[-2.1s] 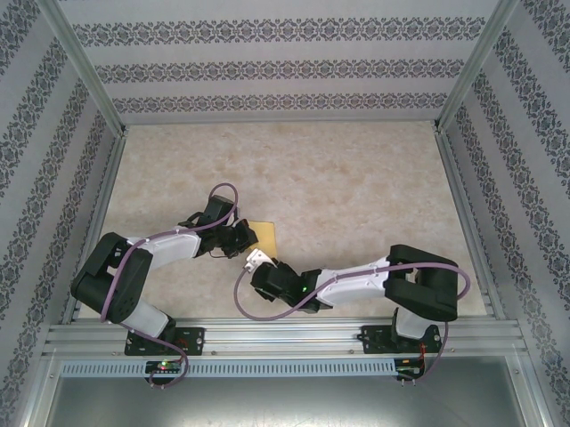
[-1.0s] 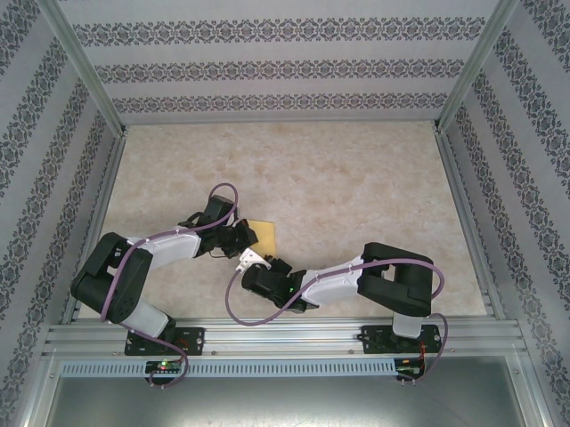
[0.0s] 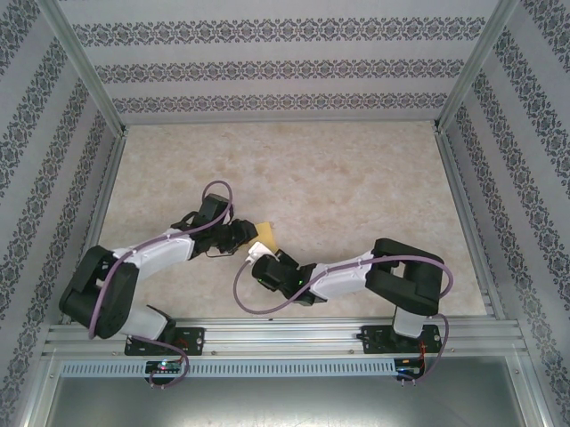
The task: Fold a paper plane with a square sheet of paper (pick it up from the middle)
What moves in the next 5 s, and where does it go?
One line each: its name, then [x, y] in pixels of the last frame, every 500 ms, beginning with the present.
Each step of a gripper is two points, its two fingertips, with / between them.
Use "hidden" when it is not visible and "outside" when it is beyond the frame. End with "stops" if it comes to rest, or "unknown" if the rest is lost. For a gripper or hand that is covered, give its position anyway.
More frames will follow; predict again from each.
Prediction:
robot's left gripper: [248, 241]/[256, 235] [228, 238]/[243, 228] [237, 252]/[255, 240] [252, 244]/[256, 241] [254, 241]/[255, 241] [254, 241]/[255, 241] [254, 242]/[255, 241] [229, 234]/[242, 226] [230, 243]/[241, 236] [244, 246]/[252, 241] [254, 243]/[261, 239]

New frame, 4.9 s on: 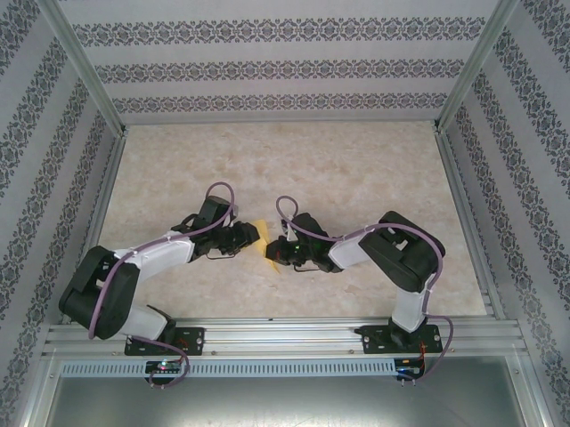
robot's left gripper: [252, 242]/[259, 238] [260, 242]/[267, 238] [265, 241]/[272, 237] [266, 241]/[273, 237] [265, 241]/[272, 237] [267, 234]/[276, 230] [267, 241]/[275, 236] stops
robot's right gripper: [266, 254]/[266, 254] [267, 252]/[267, 252] [267, 252]/[268, 252] [270, 253]/[272, 254] [273, 256]/[273, 256] [273, 256]/[273, 256] [273, 256]/[273, 256] [274, 261]/[279, 263] [278, 264]/[280, 265] [278, 266]/[281, 266] [272, 253]/[272, 253]

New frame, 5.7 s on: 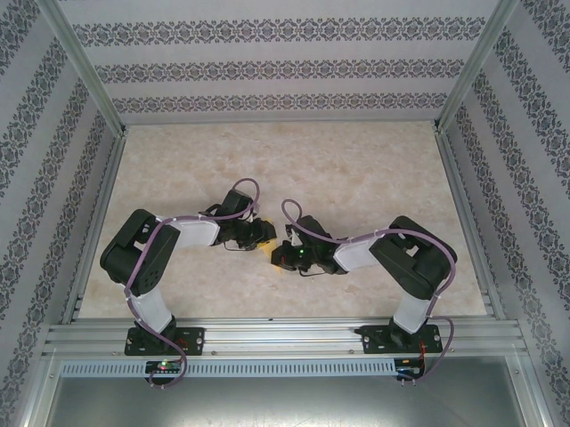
robot's left gripper: [268, 241]/[275, 238] [268, 242]/[275, 238] [268, 242]/[275, 238] [268, 242]/[275, 238] [268, 242]/[275, 238] [268, 241]/[274, 237] [268, 241]/[276, 236] [268, 238]/[278, 233] [265, 235]/[273, 231] [254, 229]/[262, 224] [238, 219]/[246, 213]
robot's right gripper: [271, 262]/[271, 262] [275, 273]/[276, 274] [277, 270]/[278, 270] [274, 268]/[276, 269] [286, 274]/[287, 274] [268, 249]/[269, 250] [271, 253]/[271, 253] stops

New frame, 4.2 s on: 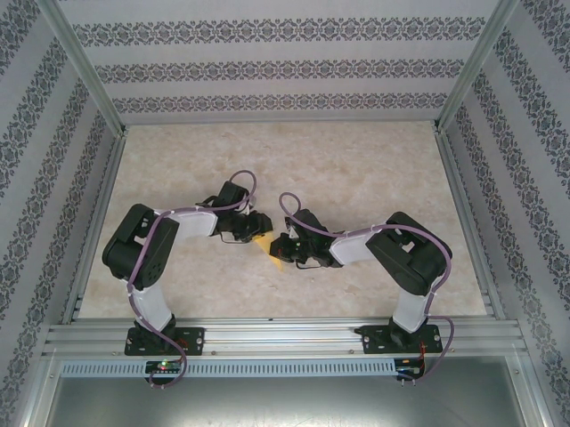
robot's left gripper: [263, 234]/[271, 230] [251, 227]/[259, 222] [234, 217]/[243, 211] [262, 225]/[270, 221] [260, 229]/[268, 225] [260, 229]/[267, 225] [260, 229]/[266, 226] [260, 229]/[266, 225] [260, 228]/[266, 225] [258, 227]/[264, 223] [248, 222]/[254, 218]
robot's right gripper: [271, 253]/[271, 253] [271, 253]/[271, 253] [271, 254]/[271, 254] [271, 254]/[271, 254] [273, 255]/[273, 255] [266, 257]/[266, 257] [285, 270]/[285, 270] [268, 241]/[269, 242] [269, 252]/[269, 252] stops

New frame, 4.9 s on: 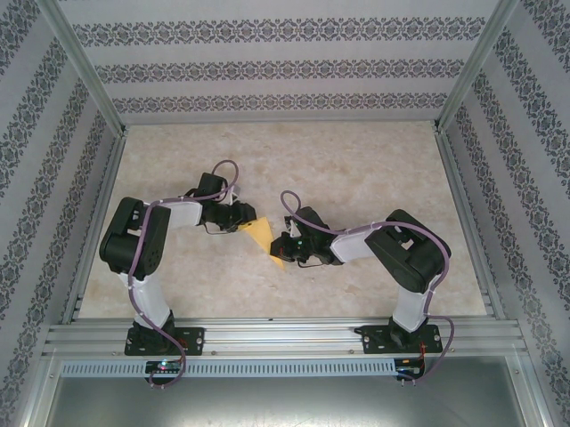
robot's left gripper: [250, 223]/[256, 219] [236, 216]/[244, 211] [263, 232]/[272, 229] [264, 236]/[271, 233] [263, 233]/[272, 230] [251, 223]/[271, 222] [252, 232]/[280, 233] [251, 234]/[277, 236] [244, 237]/[264, 239] [237, 242]/[250, 242] [236, 243]/[246, 242]
robot's right gripper: [271, 253]/[271, 254] [271, 254]/[271, 254] [271, 254]/[272, 254] [274, 263]/[275, 263] [294, 275]/[296, 276] [309, 255]/[316, 257] [310, 250]/[318, 253] [310, 251]/[318, 254] [302, 250]/[309, 253] [279, 245]/[288, 248] [267, 242]/[276, 245]

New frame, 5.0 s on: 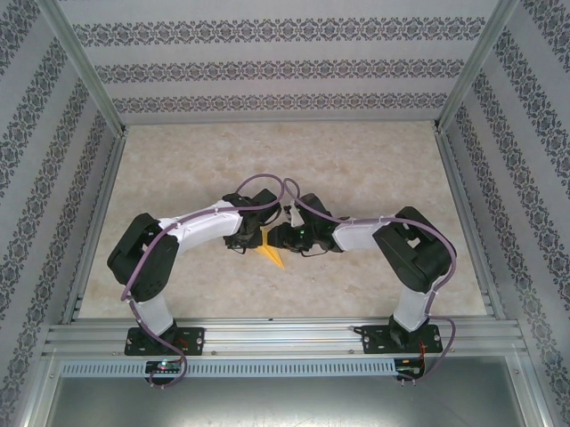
robot's left gripper: [236, 243]/[246, 242] [236, 243]/[246, 243] [237, 244]/[245, 243] [236, 246]/[243, 246] [236, 246]/[243, 246] [236, 247]/[243, 247] [236, 248]/[243, 247] [228, 241]/[238, 239] [210, 241]/[223, 236] [227, 244]/[245, 233] [239, 249]/[253, 239]
robot's right gripper: [267, 242]/[276, 245] [263, 247]/[272, 249] [265, 244]/[275, 245] [263, 240]/[273, 241] [260, 249]/[271, 249] [263, 251]/[271, 250] [260, 251]/[271, 250] [262, 250]/[271, 248] stops

